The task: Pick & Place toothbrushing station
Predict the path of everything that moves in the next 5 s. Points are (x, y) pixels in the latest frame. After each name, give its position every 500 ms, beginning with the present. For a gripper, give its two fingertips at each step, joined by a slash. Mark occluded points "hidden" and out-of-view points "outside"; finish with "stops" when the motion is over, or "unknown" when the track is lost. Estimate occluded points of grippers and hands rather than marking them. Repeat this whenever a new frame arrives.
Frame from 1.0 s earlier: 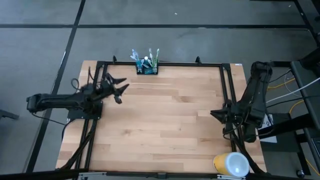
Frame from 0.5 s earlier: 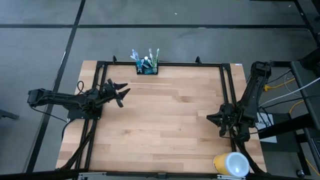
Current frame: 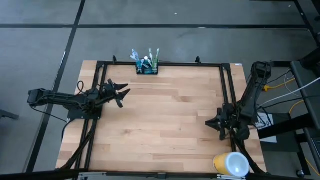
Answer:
robot's left gripper: (129, 85)/(131, 89) (129, 85)/(131, 89) (129, 85)/(131, 89) (129, 85)/(131, 89) (129, 85)/(131, 89) (130, 94)/(130, 99) (128, 99)/(127, 105) stops
robot's right gripper: (206, 124)/(206, 122) (197, 118)/(197, 116) (201, 113)/(200, 111) (200, 111)/(199, 109) (198, 108)/(198, 106) stops

